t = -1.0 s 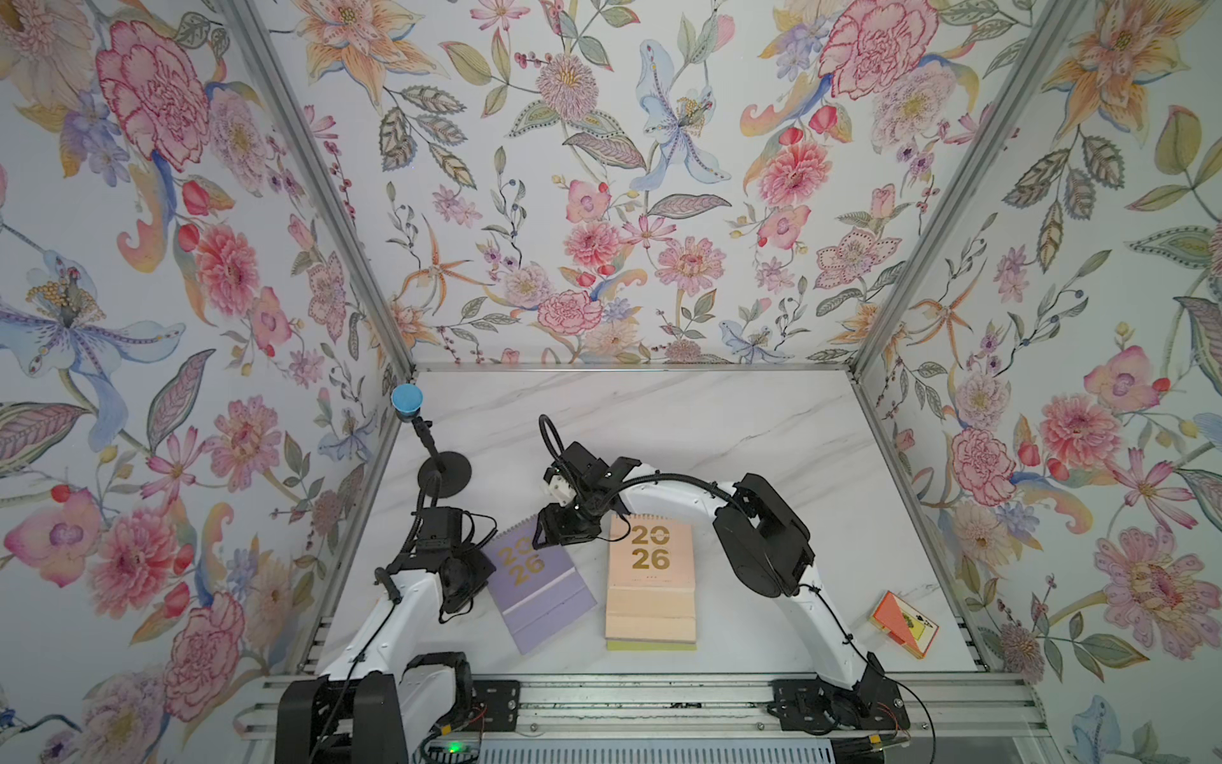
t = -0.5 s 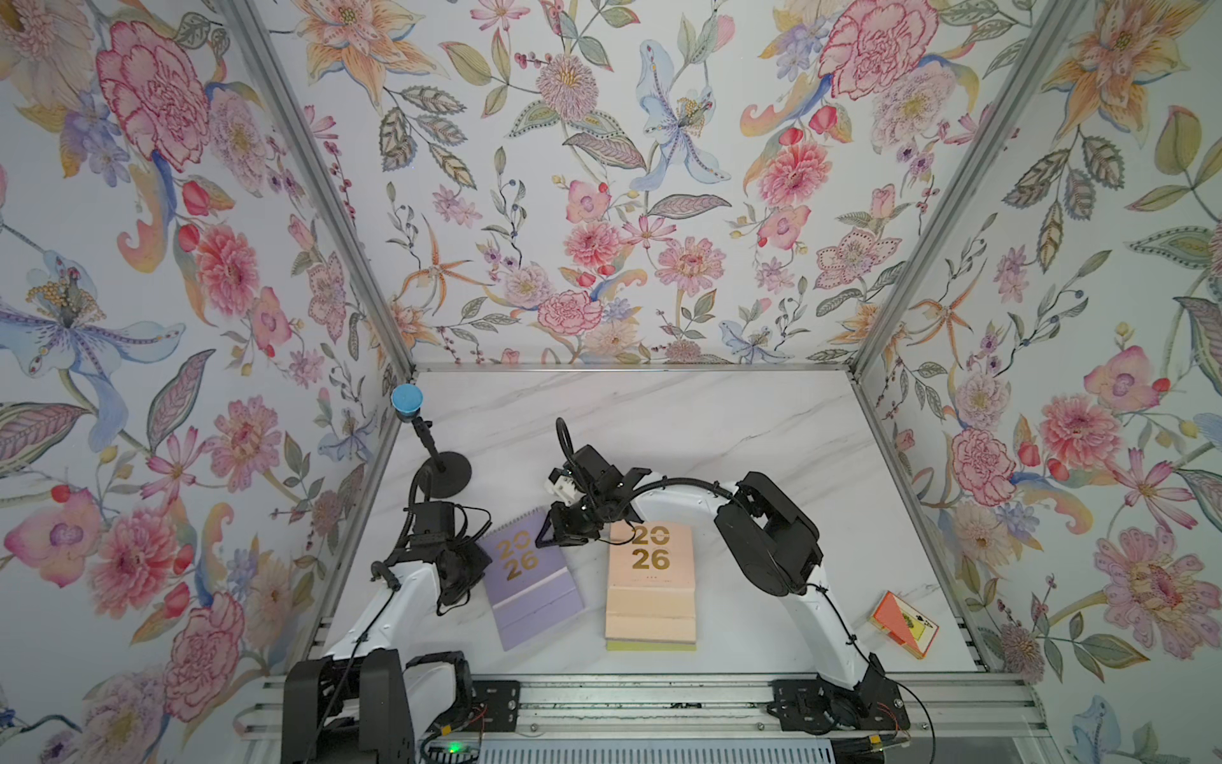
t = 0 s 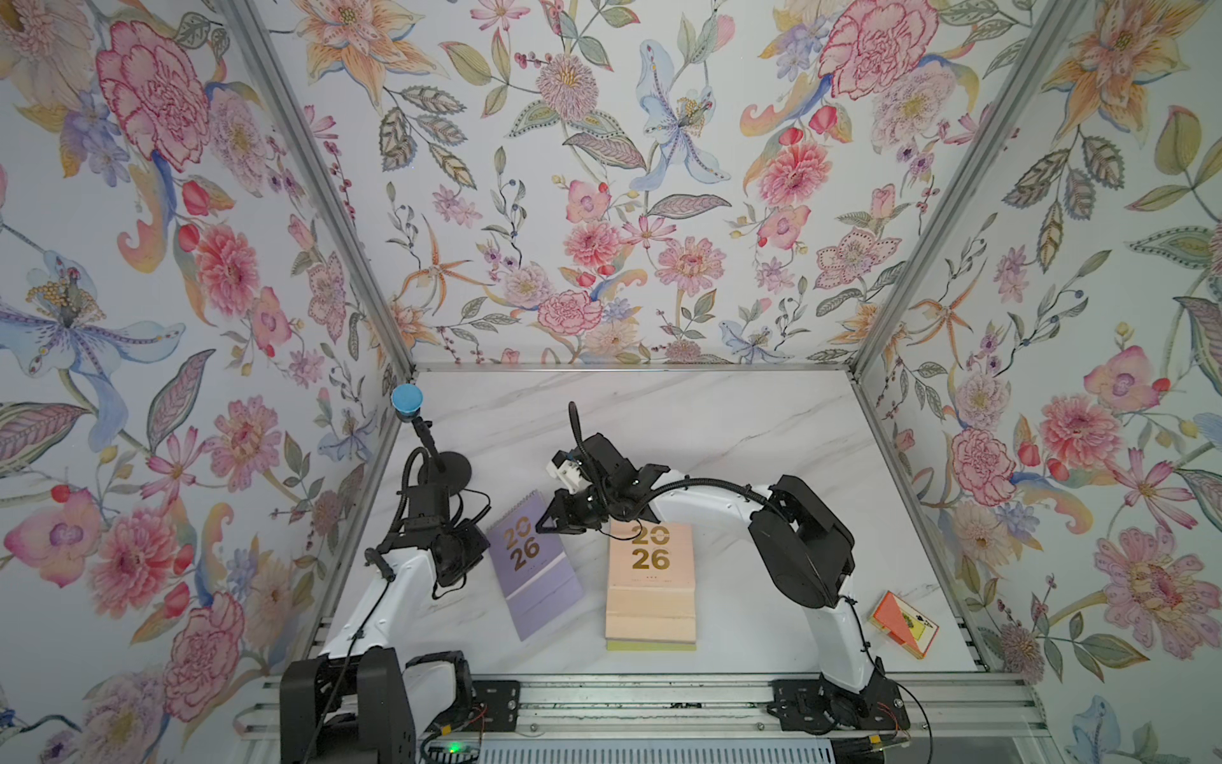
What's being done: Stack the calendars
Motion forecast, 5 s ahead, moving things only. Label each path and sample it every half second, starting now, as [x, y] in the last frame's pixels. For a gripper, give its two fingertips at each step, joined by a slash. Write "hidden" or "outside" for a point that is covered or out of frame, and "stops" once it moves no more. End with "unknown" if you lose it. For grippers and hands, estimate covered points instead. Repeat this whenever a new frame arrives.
purple 2026 calendar: [533, 563] [578, 551] [623, 538] [666, 544] [657, 568] stops
robot's left gripper: [478, 552]/[479, 551] [481, 509]/[482, 508] [540, 494]/[541, 493] [594, 506]/[594, 506] [596, 521]/[597, 521] [604, 536]/[604, 535] [605, 536]/[606, 535] [606, 538]/[607, 538] [606, 538]/[607, 538] [606, 539]/[607, 538] [595, 534]/[596, 533]
robot's right gripper: [537, 528]/[540, 528] [565, 499]/[568, 500] [643, 506]/[645, 507] [694, 517]/[696, 519] [680, 540]/[682, 542] [673, 537]/[675, 538] [671, 540]/[673, 542] [673, 542]/[677, 546] [678, 539]/[683, 544] [682, 540]/[690, 546] [692, 536]/[702, 544]

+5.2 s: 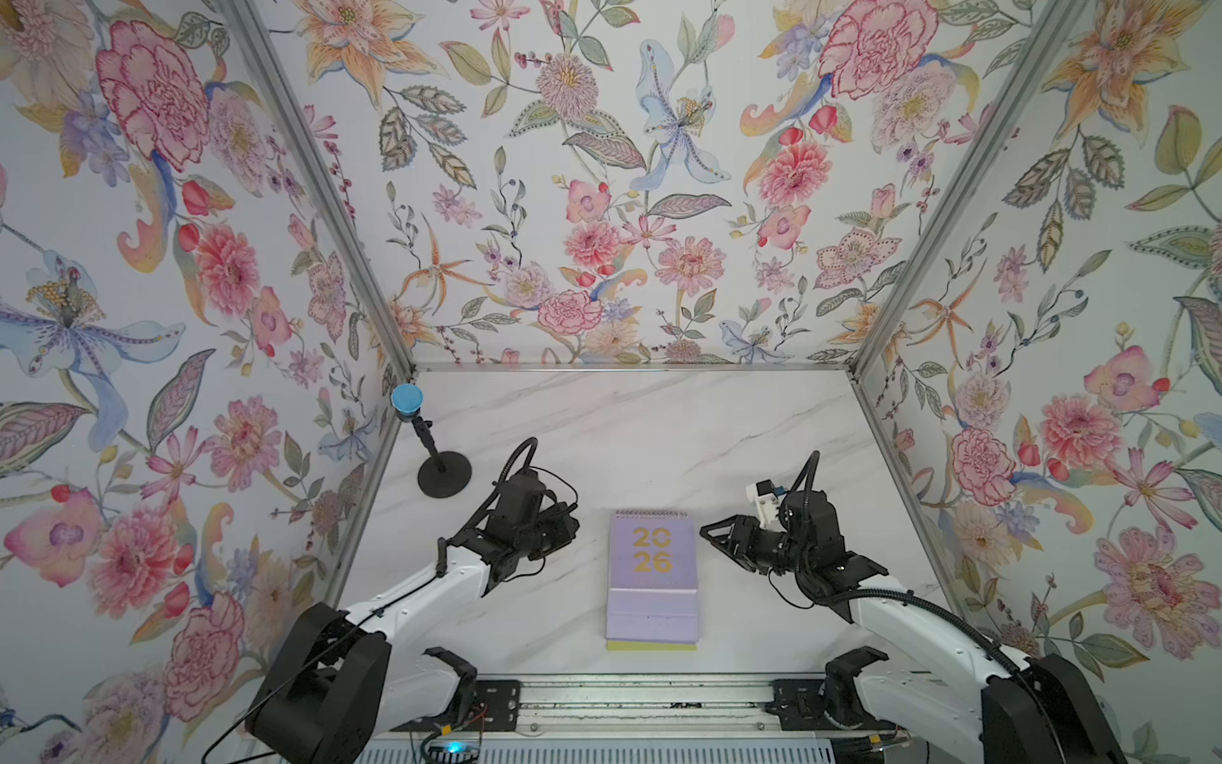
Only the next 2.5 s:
robot's left gripper: [576, 524]/[577, 523] [502, 484]/[538, 461] [430, 464]/[476, 447] [406, 472]/[458, 461] [424, 491]/[475, 485] [420, 483]/[472, 475]
robot's right gripper: [702, 531]/[712, 541] [739, 497]/[760, 522] [773, 477]/[807, 500] [807, 482]/[852, 501] [811, 496]/[861, 512] [796, 475]/[845, 483]

